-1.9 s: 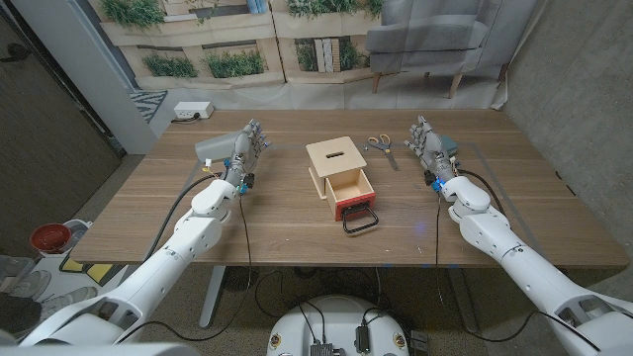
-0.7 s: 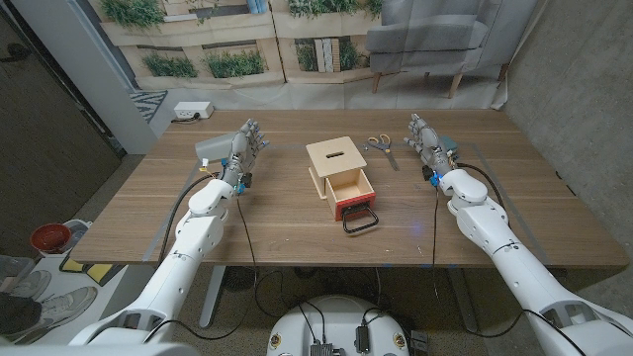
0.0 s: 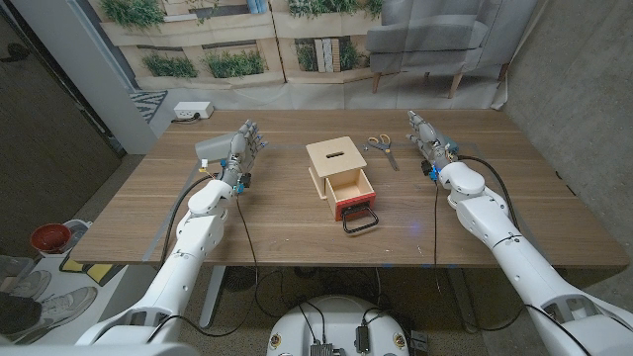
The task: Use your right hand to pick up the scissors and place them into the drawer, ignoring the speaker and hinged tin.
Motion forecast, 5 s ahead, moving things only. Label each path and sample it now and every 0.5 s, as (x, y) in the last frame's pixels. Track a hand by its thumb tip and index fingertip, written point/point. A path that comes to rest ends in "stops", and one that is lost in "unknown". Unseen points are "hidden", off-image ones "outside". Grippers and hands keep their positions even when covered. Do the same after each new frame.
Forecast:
left robot hand: (248, 122)/(256, 125) (248, 122)/(256, 125) (246, 121)/(254, 125) (244, 121)/(252, 125) (242, 122)/(250, 126) (240, 122)/(248, 126) (239, 123)/(247, 126) stops
right robot hand: (410, 122)/(409, 112) (409, 119)/(406, 110) (407, 116)/(402, 109) (402, 114)/(396, 108) (396, 114)/(391, 110) (393, 115)/(388, 111) (390, 116)/(386, 113) (387, 119)/(385, 117) (384, 121)/(387, 121) (381, 124)/(387, 125) (379, 128)/(387, 129)
human hand: outside outside outside (83, 78)/(84, 84) (77, 87)/(78, 93) (75, 90)/(77, 96) (75, 94)/(77, 99) stops

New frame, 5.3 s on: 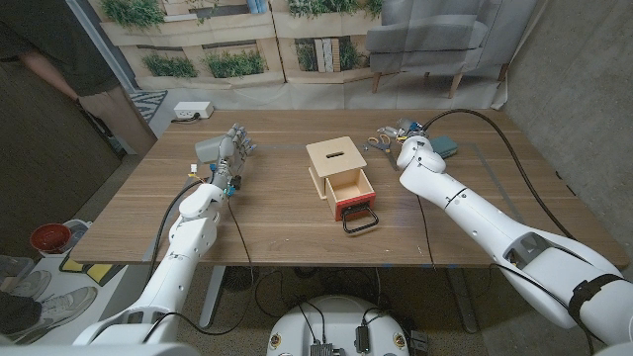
right robot hand: (379, 130)/(387, 131) (378, 134)/(387, 134) (378, 138)/(387, 137) (378, 141)/(387, 140) (379, 145)/(388, 144) (381, 149)/(389, 148) (383, 153)/(391, 151) stops
human hand: (77, 98)/(79, 104) (85, 90)/(88, 97) (88, 70)/(87, 77) (87, 42)/(81, 48) (60, 56)/(50, 61) (45, 56)/(30, 61) (33, 56)/(12, 60) (31, 56)/(17, 65) (32, 55)/(24, 71) (36, 55)/(32, 74) (39, 55)/(33, 73)

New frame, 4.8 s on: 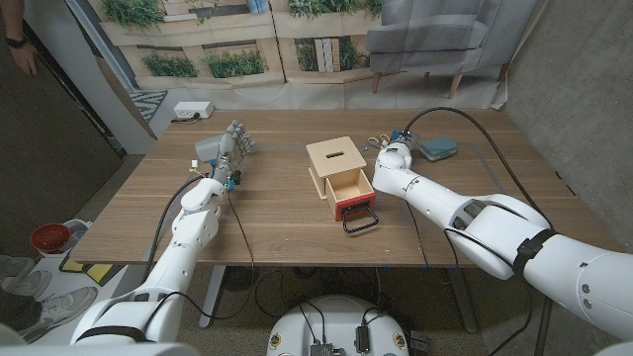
grey and yellow scissors: (383, 148) (383, 148) (383, 148) (384, 147) (384, 143) (385, 137) (386, 133) (387, 128) (388, 125) (389, 122) (390, 119)
left robot hand: (234, 122)/(242, 126) (230, 121)/(238, 125) (225, 121)/(234, 124) (221, 120)/(230, 123) (219, 118)/(228, 122) (214, 117)/(223, 121) (208, 116)/(217, 120) (202, 115)/(213, 119) (199, 115)/(210, 119) (195, 114)/(206, 119) (189, 115)/(201, 118)
right robot hand: (386, 155)/(392, 153) (386, 155)/(392, 153) (386, 154)/(392, 152) (387, 152)/(393, 151) (387, 148)/(393, 146) (387, 143)/(393, 140) (387, 138)/(393, 135) (388, 134)/(394, 132) (389, 132)/(395, 129) (389, 130)/(395, 126) (390, 128)/(396, 123)
human hand: (38, 54)/(35, 74) (41, 55)/(31, 71) (45, 56)/(28, 67) (48, 56)/(26, 64) (52, 57)/(31, 65) (57, 58)/(36, 66) (63, 59)/(40, 67) (68, 60)/(45, 68) (71, 61)/(50, 68) (81, 62)/(63, 66) (101, 59)/(94, 57)

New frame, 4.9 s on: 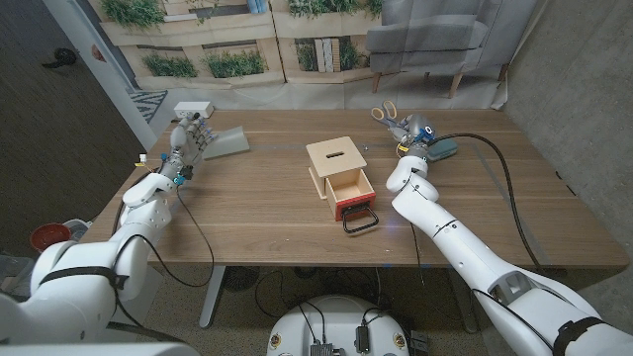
grey and yellow scissors: (390, 120) (391, 117) (390, 115) (390, 115) (390, 115) (389, 117) (387, 120) (384, 122) (382, 125) (379, 126) (375, 127)
grey cylindrical speaker: (224, 143) (224, 147) (224, 150) (223, 147) (223, 145) (221, 142) (218, 137) (219, 132) (236, 132) (232, 132) (217, 133)
left robot hand: (190, 115)/(202, 119) (184, 114)/(197, 118) (181, 115)/(195, 119) (177, 116)/(191, 120) (173, 117)/(188, 122) (171, 115)/(184, 123) (168, 114)/(177, 123) (165, 112)/(172, 122) (162, 111)/(170, 120) (165, 109)/(173, 119) (170, 109)/(178, 119)
right robot hand: (390, 129)/(396, 124) (391, 127)/(397, 122) (390, 125)/(397, 121) (390, 125)/(397, 121) (390, 125)/(397, 122) (387, 127)/(395, 123) (385, 130)/(393, 127) (382, 133)/(390, 130) (379, 135)/(388, 132) (376, 138)/(385, 134) (373, 140)/(382, 136)
human hand: (103, 59)/(96, 55) (93, 57)/(84, 61) (94, 58)/(86, 56) (77, 51)/(64, 46) (60, 43)/(43, 36) stops

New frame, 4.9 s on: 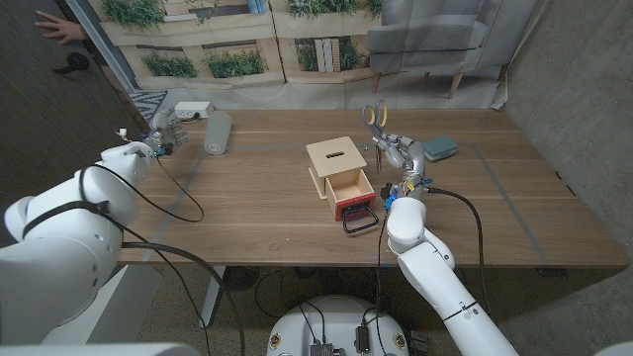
grey and yellow scissors: (376, 127) (372, 128) (367, 130) (361, 132) (354, 133) (350, 137) (347, 141) (346, 144) (345, 149) (345, 153) (344, 156)
grey cylindrical speaker: (218, 133) (217, 133) (223, 132) (235, 132) (227, 132) (220, 133) (224, 132) (231, 132) (229, 132) stops
right robot hand: (374, 139)/(383, 135) (369, 141)/(378, 137) (364, 143)/(373, 139) (358, 144)/(367, 141) (351, 145)/(361, 142) (348, 149)/(357, 145) (346, 153)/(355, 148) (345, 157)/(354, 151) (344, 161)/(353, 156) (344, 164)/(353, 159) (344, 168)/(353, 162)

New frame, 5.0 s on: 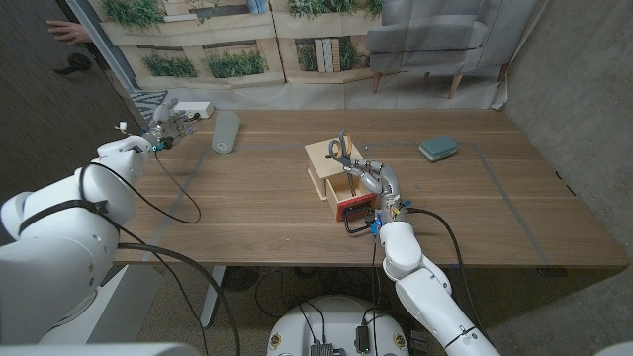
grey and yellow scissors: (344, 156) (343, 157) (341, 159) (338, 161) (336, 161) (336, 161) (339, 159) (340, 176) (342, 184) (347, 182) (347, 182)
left robot hand: (176, 99)/(187, 113) (178, 98)/(189, 110) (180, 97)/(192, 108) (180, 97)/(192, 108) (181, 97)/(193, 108) (184, 97)/(196, 107) (189, 97)/(202, 106) (197, 97)/(211, 104) (209, 98)/(225, 103) (225, 99)/(239, 103) (240, 100)/(254, 104)
right robot hand: (344, 168)/(353, 162) (343, 169)/(353, 163) (342, 171)/(352, 164) (341, 172)/(350, 164) (340, 171)/(349, 164) (341, 171)/(349, 163) (343, 168)/(350, 159) (347, 169)/(353, 151) (347, 166)/(355, 150) stops
human hand: (69, 44)/(54, 38) (72, 44)/(59, 38) (90, 58)/(78, 51) outside outside outside outside outside outside outside outside

